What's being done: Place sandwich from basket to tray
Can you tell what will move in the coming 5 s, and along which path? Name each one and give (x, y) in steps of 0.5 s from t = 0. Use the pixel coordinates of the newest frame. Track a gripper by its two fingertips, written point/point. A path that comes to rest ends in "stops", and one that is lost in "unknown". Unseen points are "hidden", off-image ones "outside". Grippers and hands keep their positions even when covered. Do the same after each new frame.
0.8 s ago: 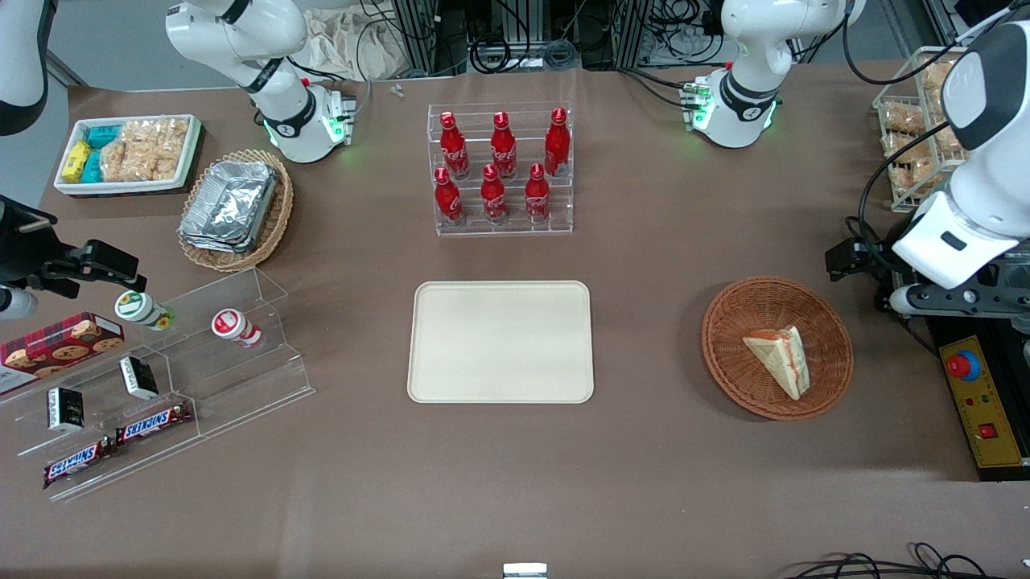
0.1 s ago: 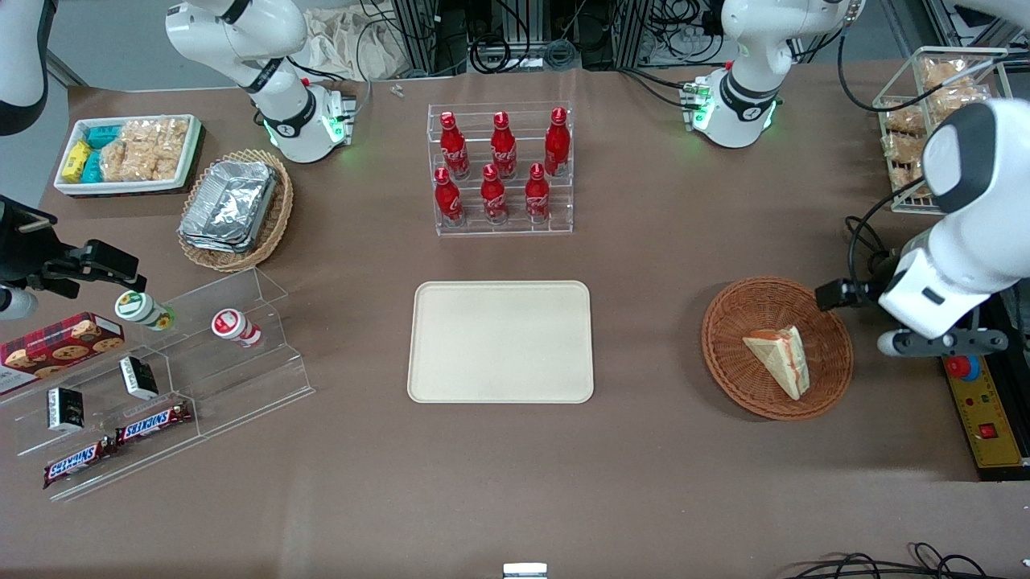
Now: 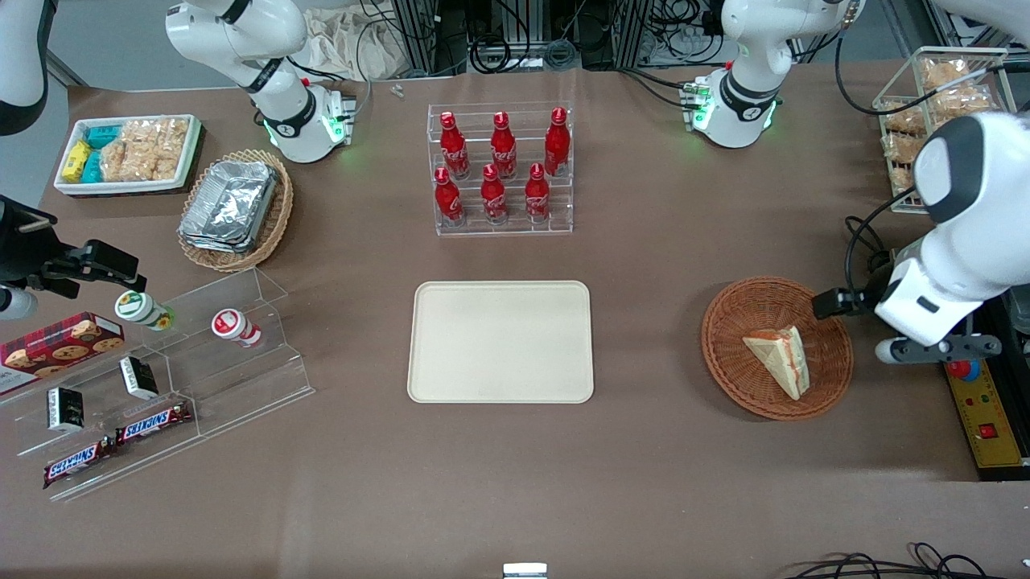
triangular sandwich: (781, 357) (781, 357) (781, 357) (781, 357) (781, 357) (801, 351) (775, 324) (683, 306) (602, 315) (576, 335) (569, 344)
gripper: (819, 322)/(876, 318) (792, 355)/(836, 337) (771, 362)/(808, 341) (766, 357)/(803, 337) (769, 356)/(788, 345) (786, 356)/(795, 350) (792, 317)/(802, 313) (669, 280)/(680, 278) (586, 291)/(595, 291) (576, 324)/(584, 324) (562, 330)/(571, 330)

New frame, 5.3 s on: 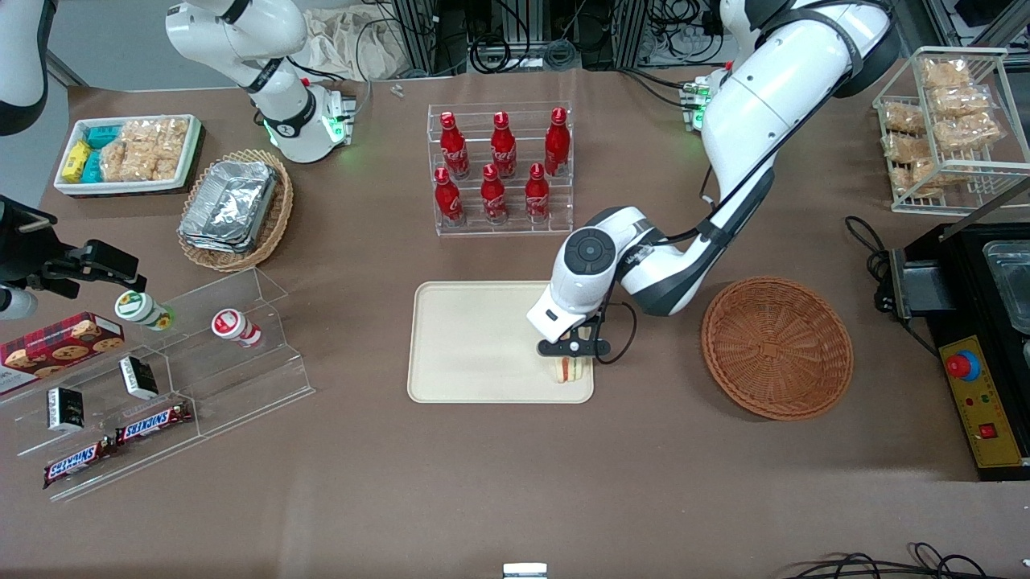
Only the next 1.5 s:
gripper: (560, 333)/(568, 333) (550, 339)/(585, 338) (595, 337)/(646, 327) (713, 329)/(768, 310)

